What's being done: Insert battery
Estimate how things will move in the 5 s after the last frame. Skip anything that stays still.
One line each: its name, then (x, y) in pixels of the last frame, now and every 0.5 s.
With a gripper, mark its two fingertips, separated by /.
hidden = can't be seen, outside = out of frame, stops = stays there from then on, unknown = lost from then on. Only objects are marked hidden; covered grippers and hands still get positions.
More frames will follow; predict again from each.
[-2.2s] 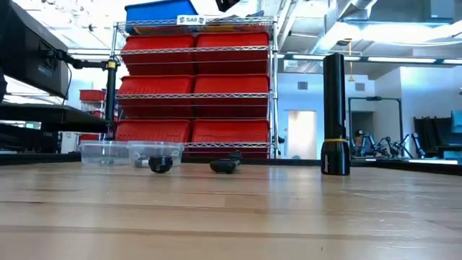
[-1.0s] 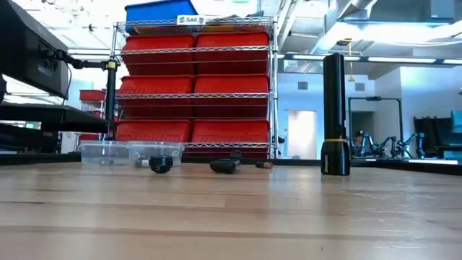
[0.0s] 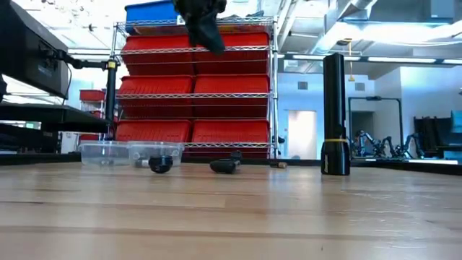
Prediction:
black and copper battery: (279, 165) (280, 165) (282, 164) (282, 164) (283, 164) (283, 162) (285, 120) (298, 47) (330, 1) hidden hidden
left gripper: (219, 54)/(224, 49) (191, 68)/(194, 65) (173, 65)/(177, 62) (170, 59)/(174, 57) (169, 57)/(173, 55) (169, 57)/(173, 55) (169, 57)/(173, 55) (172, 54)/(176, 51) (195, 40)/(199, 34) (248, 29)/(255, 15) (298, 89)/(306, 76)
right gripper: outside (272, 69)/(283, 74) (273, 134)/(284, 137) (276, 162)/(285, 163) (277, 165)/(283, 166) (277, 164)/(282, 165) (280, 121)/(284, 122) (294, 48)/(298, 49) (325, 1)/(329, 2) outside outside

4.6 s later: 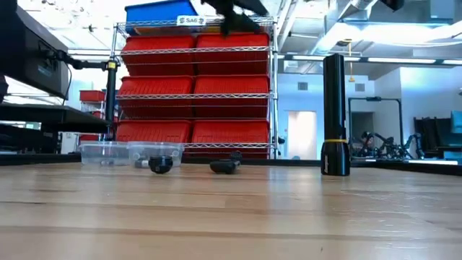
black flashlight: (335, 116) (335, 116) (338, 116) (341, 116) (339, 105) (331, 57) (323, 9) (323, 9) (321, 8) (317, 8) (316, 9)
left gripper: (261, 30)/(269, 14) (307, 103)/(315, 92) (330, 102)/(338, 95) (348, 102)/(357, 98) (344, 93)/(352, 90) (333, 46)/(341, 45) (322, 0)/(330, 0) (322, 0)/(330, 0) (320, 0)/(328, 0) stops

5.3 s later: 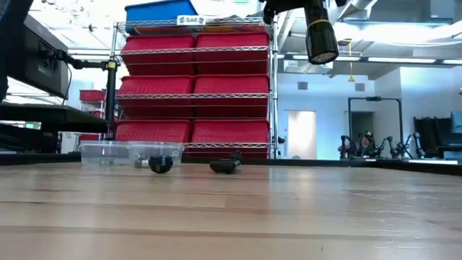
black flashlight: (317, 10) (322, 41) (325, 75) (324, 108) (325, 119) stops
dark cylindrical battery: (144, 163) (144, 163) (144, 163) (144, 163) (144, 163) (144, 163) (144, 163) (144, 163) (147, 163) (151, 163) (154, 162)
left gripper: (317, 0)/(325, 0) (282, 19)/(291, 8) (253, 36)/(261, 17) (247, 43)/(256, 23) (248, 42)/(257, 22) (232, 55)/(241, 38) (193, 88)/(199, 78) (154, 121)/(158, 118) (154, 135)/(158, 134) (153, 149)/(157, 149) (153, 163)/(157, 164)
right gripper: (302, 0)/(308, 0) (307, 14)/(311, 17) (311, 35)/(315, 40) (311, 73)/(315, 77) (309, 83)/(314, 87) (312, 68)/(317, 72) (316, 34)/(321, 36) (320, 0)/(324, 1) (321, 3)/(325, 5) (322, 7)/(326, 9) (323, 10)/(327, 13)

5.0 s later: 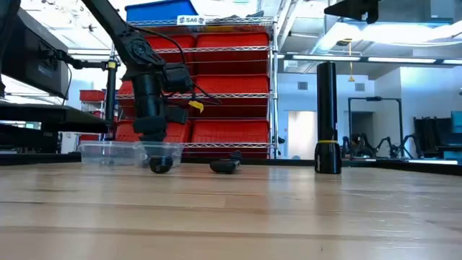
dark cylindrical battery: (154, 162) (175, 122) (201, 70) (233, 12) hidden hidden hidden hidden hidden hidden hidden
left gripper: (153, 163)/(157, 164) (173, 124)/(176, 122) (199, 73)/(202, 70) (230, 15)/(233, 12) outside outside outside outside outside outside outside
right gripper: (323, 10)/(327, 13) (331, 4)/(335, 6) (338, 0)/(341, 0) outside outside outside outside outside outside outside outside

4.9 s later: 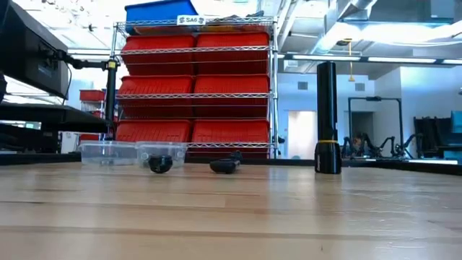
black flashlight: (328, 119) (328, 119) (328, 119) (328, 119) (328, 119) (328, 119) (328, 119) (328, 119) (328, 119) (328, 119) (323, 91)
right gripper: outside outside outside outside (375, 24)/(377, 45) (357, 97)/(359, 110) (346, 104)/(347, 114) (334, 113)/(334, 121) (324, 116)/(327, 123) (313, 125)/(319, 129) (310, 101)/(316, 104)

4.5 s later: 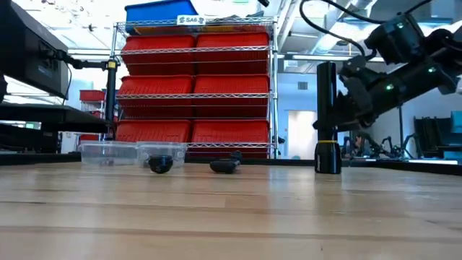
black flashlight: (328, 119) (323, 91) (318, 64) (313, 56) (310, 67) (310, 60) (310, 74) (302, 73) (293, 75) (288, 100) (291, 106)
dark cylindrical battery: (263, 1) (261, 5) (259, 9) (265, 1) (263, 2) (273, 6) hidden hidden hidden hidden hidden
left gripper: outside outside (255, 9)/(257, 5) (260, 0)/(263, 0) (258, 1)/(261, 0) (266, 6)/(269, 2) (260, 31)/(263, 26) (252, 19)/(255, 16) (237, 8)/(241, 4) (200, 30)/(204, 26) (199, 32)/(203, 29)
right gripper: (313, 125)/(319, 129) (310, 101)/(316, 104) (308, 77)/(314, 79) (303, 72)/(310, 74) (301, 83)/(308, 84) (300, 77)/(307, 77) (303, 90)/(310, 89) (297, 89)/(303, 89) (287, 89)/(293, 90) (274, 107)/(280, 110) (276, 100)/(282, 104)

